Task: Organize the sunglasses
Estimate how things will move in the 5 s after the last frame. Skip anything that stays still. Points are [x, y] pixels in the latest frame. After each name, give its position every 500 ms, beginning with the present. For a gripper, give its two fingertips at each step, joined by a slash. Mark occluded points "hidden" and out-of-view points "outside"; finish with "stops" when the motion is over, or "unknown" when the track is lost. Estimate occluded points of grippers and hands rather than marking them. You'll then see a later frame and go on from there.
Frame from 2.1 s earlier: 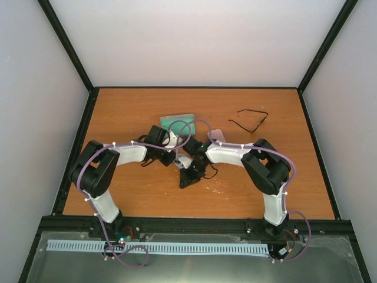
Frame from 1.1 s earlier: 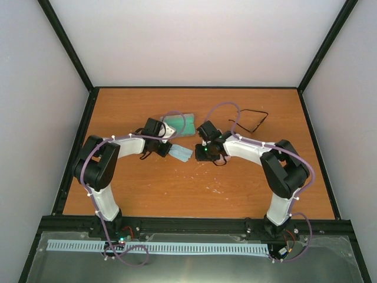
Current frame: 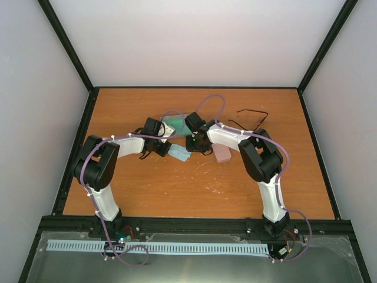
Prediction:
light blue cleaning cloth: [180, 152] [180, 152] [179, 152] [179, 148] [180, 141] [182, 136] [181, 131] stops
robot's left gripper: [168, 147]/[168, 147] [168, 147]/[168, 147] [167, 148]/[167, 148] [167, 143]/[167, 143] [168, 138]/[168, 138] [171, 133]/[171, 133] [168, 128]/[168, 128] [168, 127]/[168, 127] [167, 127]/[167, 127] [164, 125]/[170, 129] [159, 126]/[169, 133]
robot's right gripper: [189, 149]/[196, 150] [188, 151]/[191, 151] [189, 150]/[189, 150] [190, 144]/[190, 144] [190, 136]/[191, 136] [195, 132]/[195, 132] [190, 124]/[191, 124] [190, 125]/[190, 125] [190, 125]/[190, 125] [188, 126]/[193, 127] [190, 124]/[198, 124]

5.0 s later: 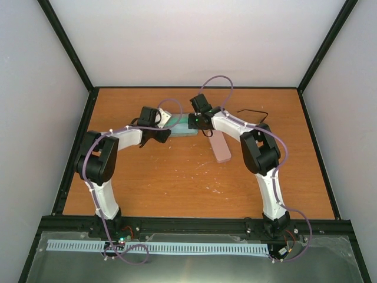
black sunglasses: [252, 120] [252, 120] [252, 120] [252, 120] [252, 120] [249, 121] [243, 125] [225, 132] [223, 129] [221, 120] [216, 124]
robot's left gripper: [158, 126]/[169, 133] [150, 125]/[167, 135] [127, 121]/[145, 126] [124, 121]/[142, 126] [125, 120]/[143, 125] [127, 121]/[144, 126] [137, 106]/[144, 108] [145, 103]/[151, 105] [146, 104]/[151, 106] [145, 105]/[150, 106] [155, 103]/[158, 104]
robot's right gripper: [190, 124]/[199, 124] [214, 116]/[224, 119] [259, 116]/[268, 122] [258, 120]/[266, 127] [258, 121]/[263, 126] [260, 120]/[260, 120] [253, 123]/[253, 123] [230, 126]/[230, 127] [227, 134]/[227, 134] [224, 116]/[224, 117] [218, 119]/[218, 119]

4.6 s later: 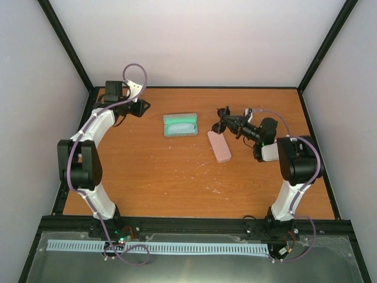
light blue cleaning cloth: [181, 129] [182, 129] [184, 129] [185, 128] [184, 128] [184, 128] [184, 128] [186, 130] [188, 131] stops
grey glasses case with green lining: [180, 125] [181, 125] [182, 125] [183, 125] [183, 125] [183, 125] [182, 125] [184, 126] [186, 127] stops
black sunglasses: [221, 120] [215, 126] [208, 131] [201, 131] [190, 122] [187, 122] [185, 125] [185, 126] [187, 127] [189, 129] [190, 130]
robot's left gripper: [146, 104]/[150, 106] [160, 104]/[163, 105] [166, 124]/[168, 125] [164, 135]/[166, 136] [166, 133]/[169, 133] stops
robot's right gripper: [222, 117]/[222, 118] [219, 126]/[219, 126] [209, 134]/[209, 134] [199, 129]/[199, 129] [190, 119]/[190, 119] [187, 119]/[188, 120] [184, 122]/[186, 124] [185, 123]/[189, 127] [188, 125]/[193, 129] [190, 125]/[196, 129] [194, 127]/[200, 130]

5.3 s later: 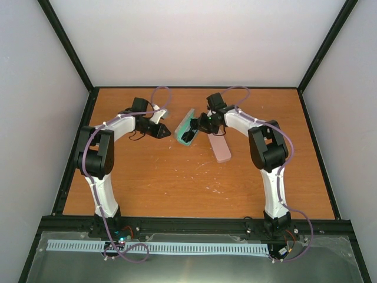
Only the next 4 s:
robot's left gripper: [168, 133]/[170, 134] [169, 133]/[171, 133] [169, 132]/[171, 133] [173, 128]/[175, 128] [179, 129]/[180, 129] [183, 131]/[185, 132] [189, 134]/[190, 135] [158, 107]/[173, 115] [120, 133]/[139, 138]
robot's right gripper: [197, 128]/[200, 130] [194, 126]/[194, 126] [193, 128]/[194, 129] [200, 125]/[200, 125] [199, 134]/[199, 134] [198, 134]/[198, 134] [197, 134]/[197, 135] [218, 118]/[223, 121] [259, 140]/[266, 144]

